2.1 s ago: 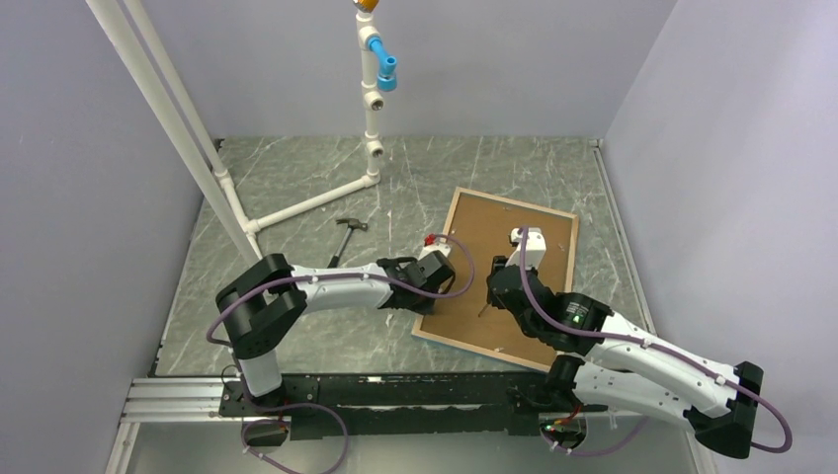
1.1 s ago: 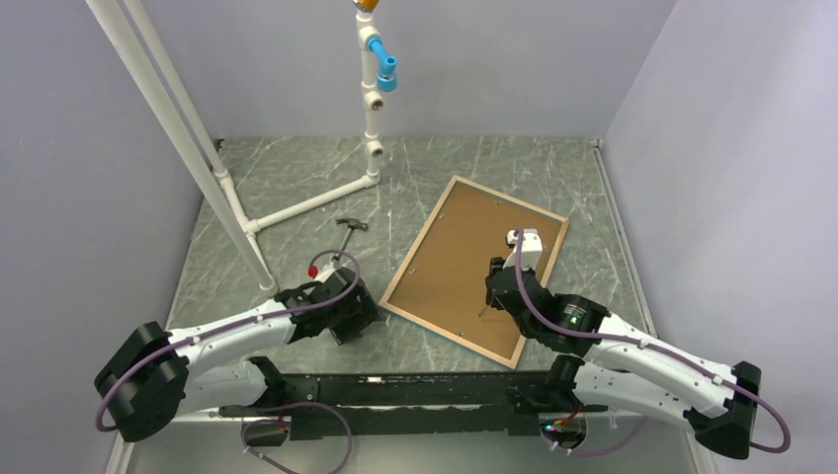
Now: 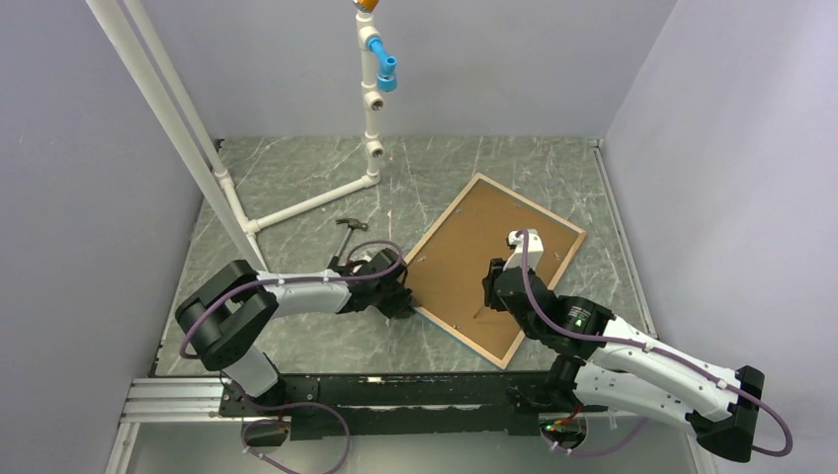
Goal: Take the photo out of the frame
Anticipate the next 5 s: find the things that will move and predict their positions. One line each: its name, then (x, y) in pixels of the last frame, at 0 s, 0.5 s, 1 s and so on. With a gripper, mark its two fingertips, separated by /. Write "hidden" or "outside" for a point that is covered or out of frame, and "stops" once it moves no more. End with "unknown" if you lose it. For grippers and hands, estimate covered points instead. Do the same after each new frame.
orange and black screwdriver: (494, 287) (482, 295) (447, 296) (424, 283) (419, 281) (416, 280) hidden hidden (488, 278) (428, 293) (380, 298)
robot's left gripper: (413, 308)/(416, 305) (388, 289)/(392, 287) (385, 284)/(388, 282) (390, 281)/(393, 279) (390, 281)/(393, 279) (390, 281)/(393, 279) (390, 282)/(393, 279) (389, 281)/(392, 279) (373, 273)/(394, 266) (332, 281)/(361, 282) (331, 279)/(358, 282)
robot's right gripper: (485, 279)/(498, 278) (471, 288)/(483, 285) (433, 290)/(445, 285) (413, 279)/(425, 274) (409, 278)/(420, 272) (403, 275)/(415, 269) (410, 269)/(422, 263) (455, 252)/(468, 249) (480, 269)/(493, 268) (407, 281)/(418, 280) (349, 282)/(359, 285)

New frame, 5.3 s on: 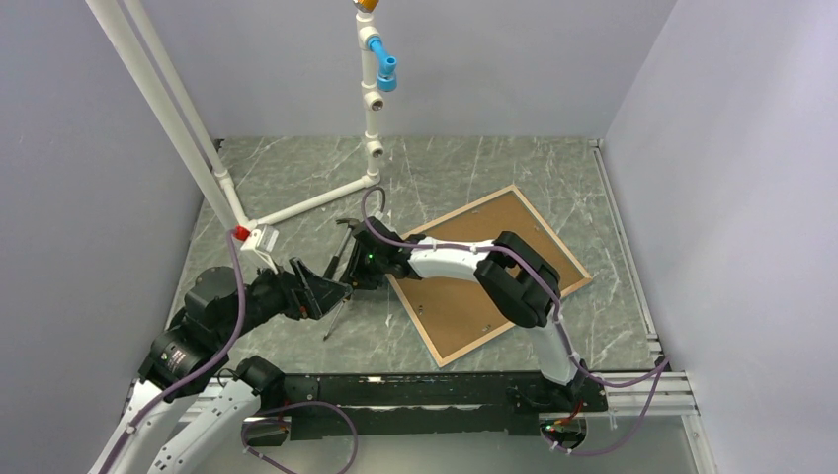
orange and black screwdriver: (347, 301) (340, 297) (330, 293) stops
robot's left gripper: (326, 283)/(350, 286) (317, 286)/(343, 288) (318, 291)/(345, 291) (339, 294)/(364, 295) (389, 315)/(415, 318) (442, 311)/(472, 328) (448, 313)/(478, 334) (449, 320)/(478, 346) (458, 328)/(484, 360) (453, 321)/(473, 350) (451, 319)/(461, 339)
robot's right gripper: (341, 282)/(351, 286) (336, 278)/(346, 282) (324, 270)/(353, 280) (407, 288)/(442, 291) (503, 294)/(533, 312) (528, 302)/(544, 318) (530, 310)/(541, 323) (530, 314)/(531, 315) stops

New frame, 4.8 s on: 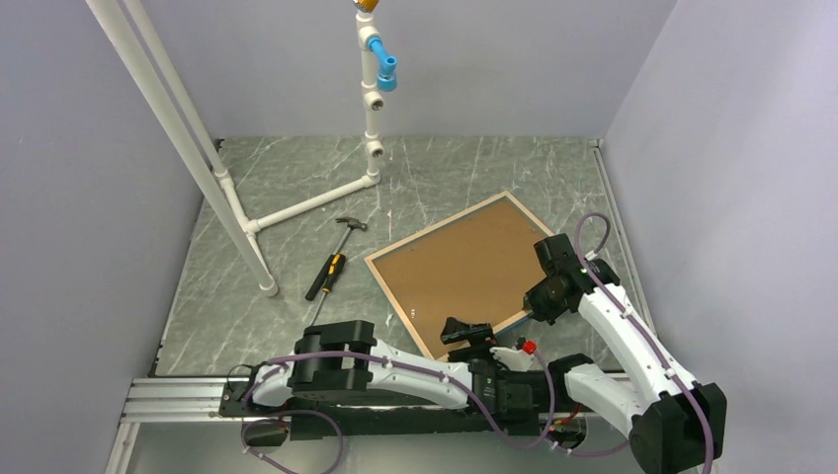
blue picture frame: (470, 274) (469, 269) (471, 262) (471, 244) (459, 225) (437, 209) (429, 206) (466, 222) (488, 242) (504, 247) (514, 244)
white-bordered photo: hidden hidden hidden hidden hidden (437, 210) (430, 208) (466, 223) (488, 243) (504, 249) (514, 246)
brown backing board: (470, 274) (469, 269) (471, 262) (470, 243) hidden hidden hidden hidden hidden hidden hidden
robot's left gripper: (450, 318)/(463, 341) (454, 326)/(456, 333) (463, 311)/(467, 319) (463, 271)/(469, 279) (425, 225)/(433, 230) (408, 210)/(415, 213) (405, 203)/(412, 205) (425, 216)/(430, 220) (445, 235)/(448, 240) (461, 224)/(464, 228) (466, 218)/(469, 221)
robot's right gripper: (528, 311)/(530, 313) (526, 305)/(527, 307) (545, 231)/(582, 256) (582, 209)/(623, 234) (567, 229)/(609, 251) (561, 237)/(603, 258) stops

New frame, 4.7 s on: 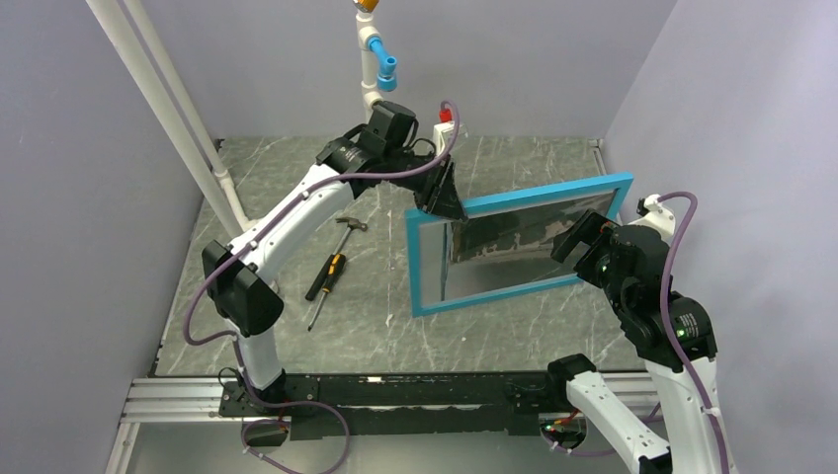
blue picture frame: (512, 245) (515, 244) (525, 286) (530, 301) (532, 304) (532, 304) (532, 303) (532, 299) (518, 282) (518, 244) (521, 204)
white-bordered photo: (512, 246) (515, 245) (525, 287) (532, 302) stops
robot's left gripper: (466, 219)/(469, 223) (468, 214)/(470, 217) (471, 248)/(473, 250) (469, 258)/(473, 261) (429, 176)/(457, 199) (360, 263)/(388, 281) (361, 312)/(383, 321) (367, 316)/(387, 324) stops
robot's right gripper: (558, 237)/(598, 259) (557, 235)/(597, 257) (554, 236)/(594, 258) (552, 240)/(592, 262) (535, 244)/(575, 261) (449, 312)/(489, 301) (448, 342)/(471, 332) (453, 337)/(462, 333) (439, 312)/(447, 310) (446, 269)/(455, 268) (439, 235)/(446, 233)

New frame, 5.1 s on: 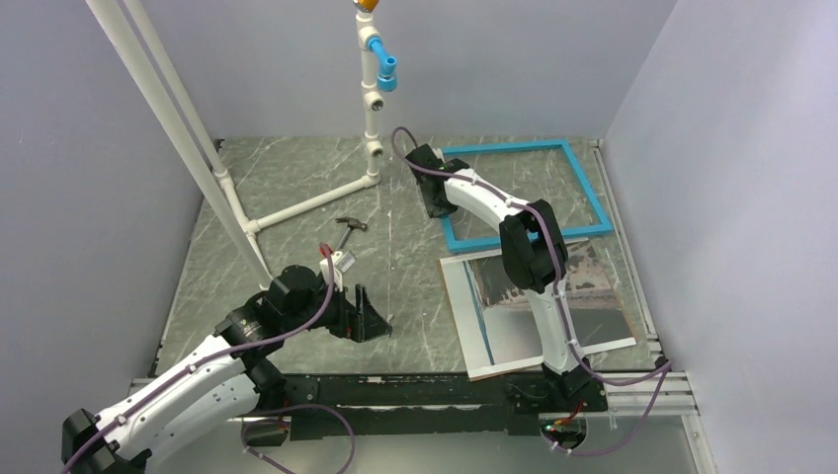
robot's left gripper: (368, 320)/(391, 328) (369, 320)/(392, 328) (387, 325)/(408, 326) (433, 339)/(456, 333) (451, 317)/(472, 306) (450, 295)/(468, 283) (437, 299)/(457, 290) (450, 354)/(469, 349) (459, 361)/(479, 353) (466, 359)/(485, 352) (466, 358)/(486, 353)
robot's right gripper: (439, 215)/(447, 213) (429, 205)/(444, 200) (443, 218)/(480, 214) (482, 288)/(519, 295) (487, 298)/(521, 309) (481, 303)/(515, 314) (473, 308)/(507, 315) stops

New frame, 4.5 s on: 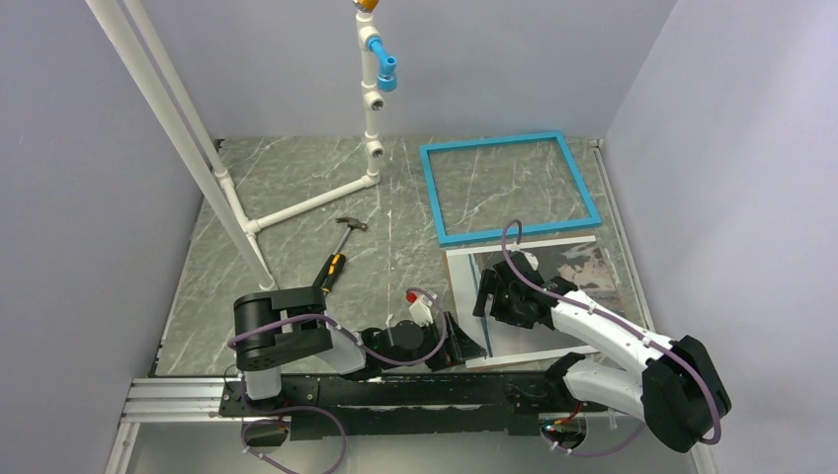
robot's right gripper: (475, 311)/(508, 320) (475, 311)/(507, 319) (474, 310)/(506, 318) (474, 310)/(506, 318) (474, 310)/(506, 318) (474, 310)/(506, 318) (474, 309)/(506, 318) (476, 304)/(510, 314) (512, 286)/(544, 308) (505, 292)/(536, 314) (503, 290)/(534, 311)

